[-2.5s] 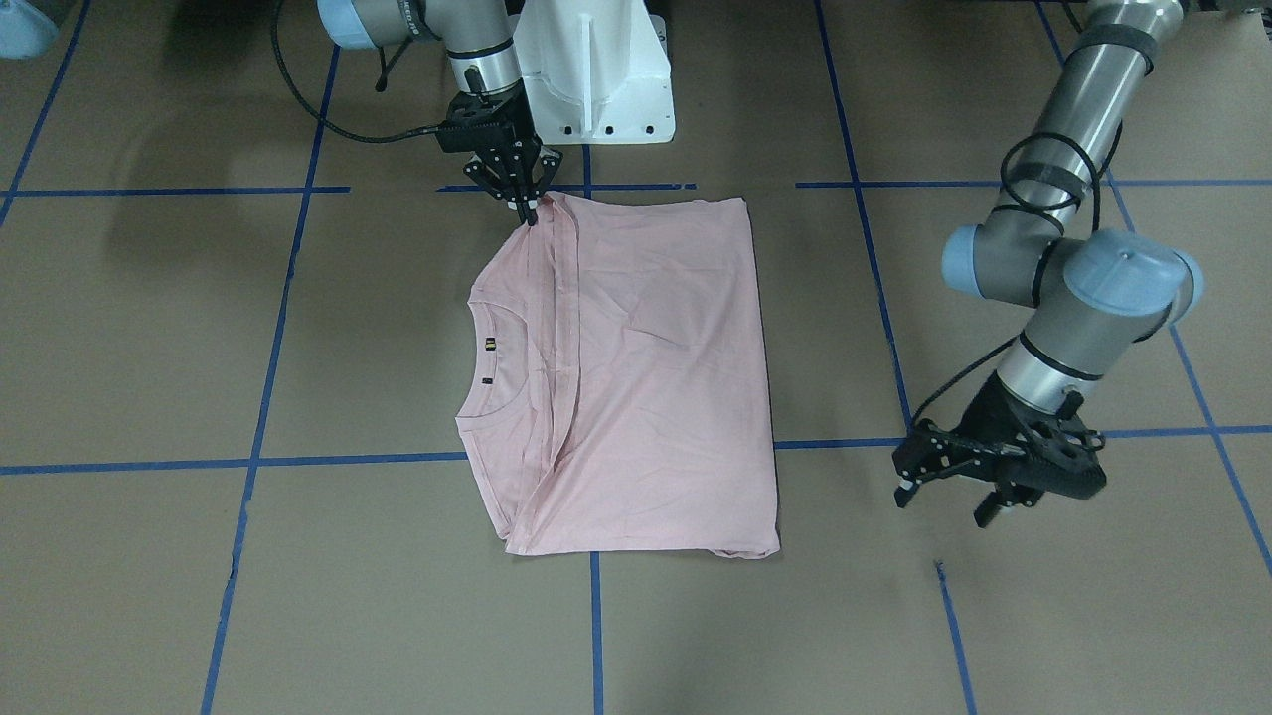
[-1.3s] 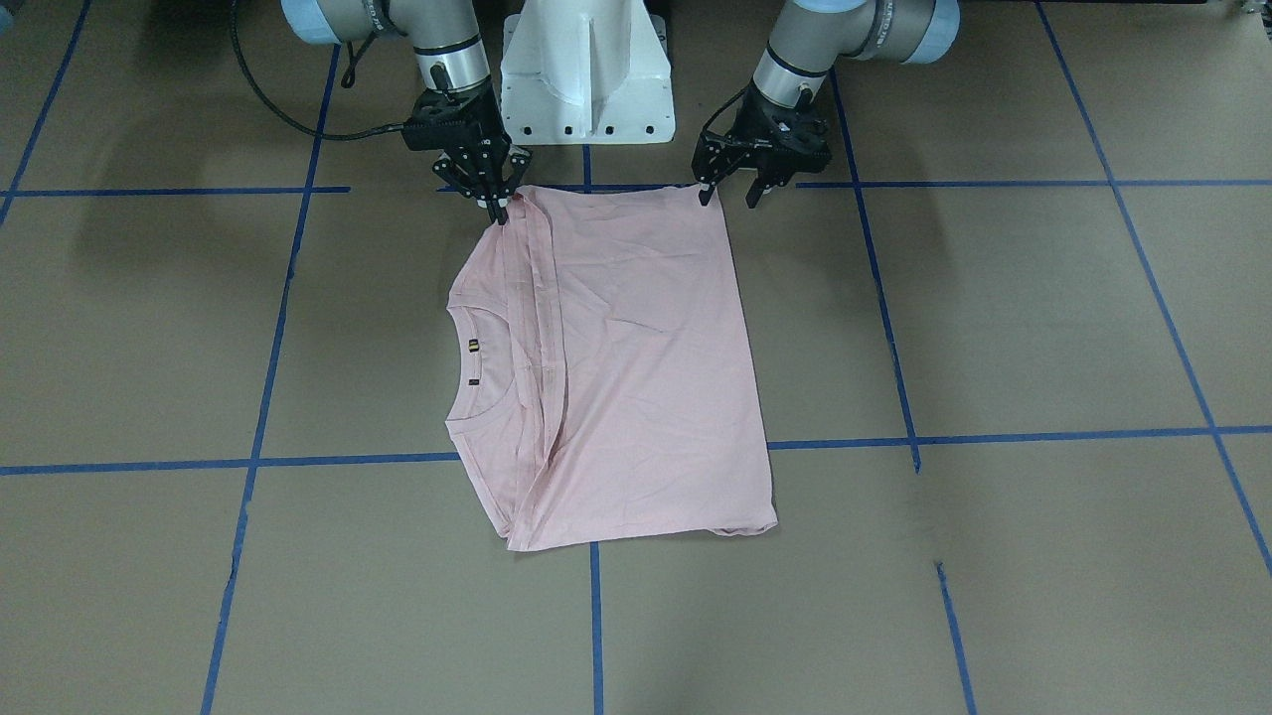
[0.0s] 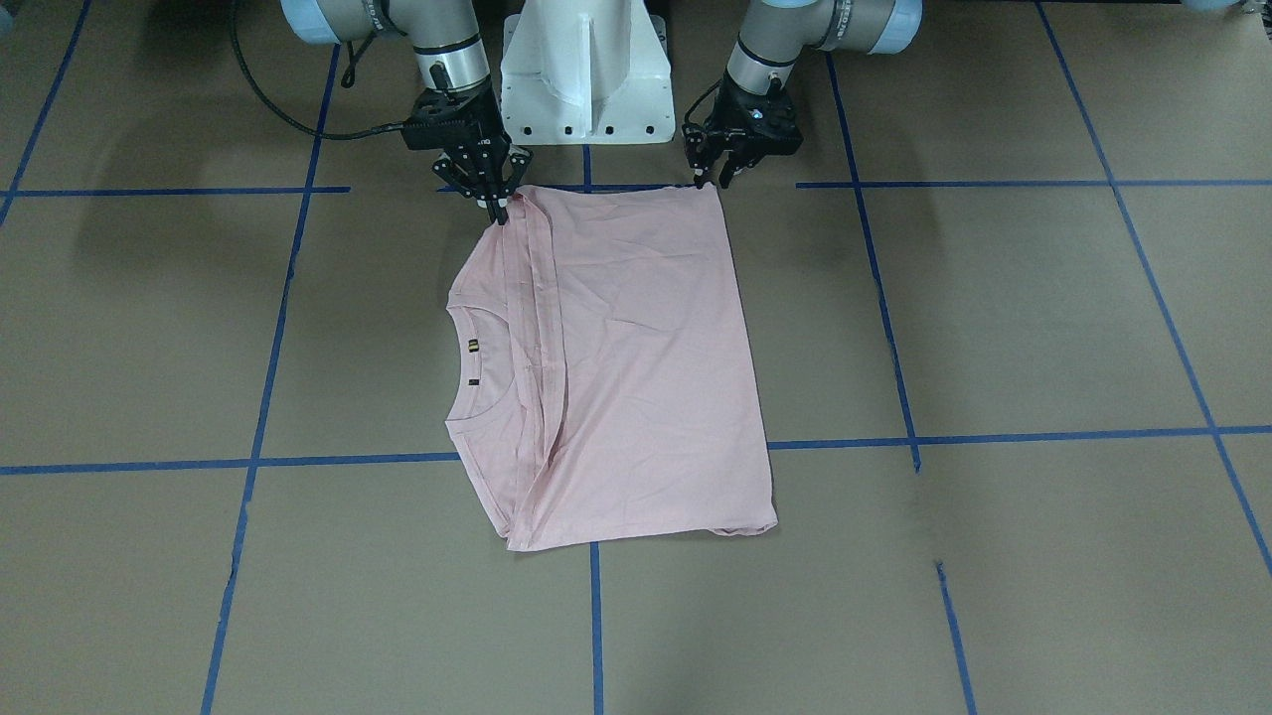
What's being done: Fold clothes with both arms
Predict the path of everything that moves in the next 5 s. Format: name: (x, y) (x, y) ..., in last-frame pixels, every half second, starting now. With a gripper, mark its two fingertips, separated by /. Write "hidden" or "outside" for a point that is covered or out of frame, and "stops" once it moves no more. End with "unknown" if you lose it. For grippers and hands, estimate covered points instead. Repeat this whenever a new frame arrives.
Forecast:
pink T-shirt: (618, 371) (618, 371) (618, 371) (605, 330) (587, 273) (581, 263) (586, 301) (582, 319) (580, 330) stops
robot's left gripper: (720, 186)/(696, 186) (720, 188)/(697, 188) (708, 188)/(704, 188) (705, 178)/(704, 178) (682, 85)/(681, 85) (686, 72)/(685, 72) (707, 175)/(707, 174) (748, 313)/(728, 314) (860, 443)/(785, 440) (877, 425)/(794, 414) (1008, 395)/(917, 372)
robot's right gripper: (503, 226)/(501, 226) (504, 226)/(501, 226) (504, 225)/(502, 226) (505, 219)/(503, 219) (483, 141)/(481, 141) (481, 132)/(478, 132) (486, 219)/(484, 218) (480, 339)/(474, 337) (474, 497)/(402, 488) (433, 498)/(347, 497) (250, 420)/(144, 432)

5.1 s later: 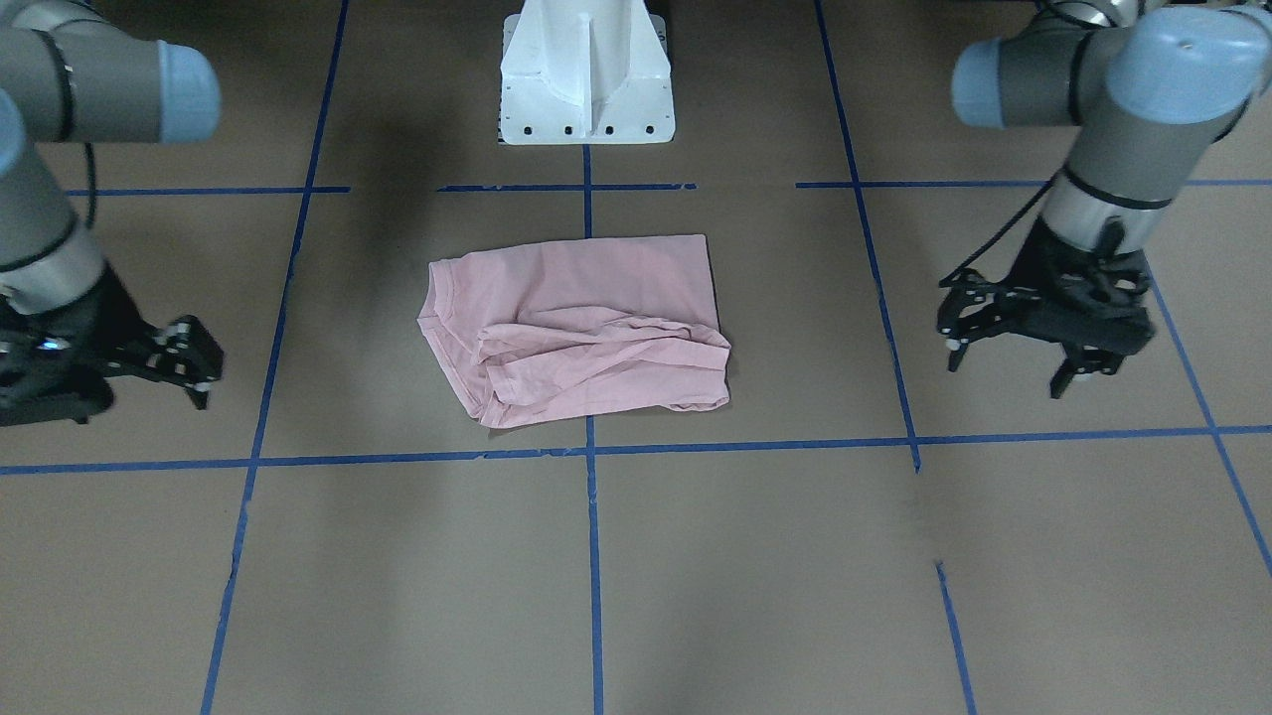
robot's left gripper: (1046, 393)/(953, 368) outside/(1223, 331) outside outside outside outside outside outside stops
robot's right gripper: (202, 407)/(91, 421) outside outside outside stops

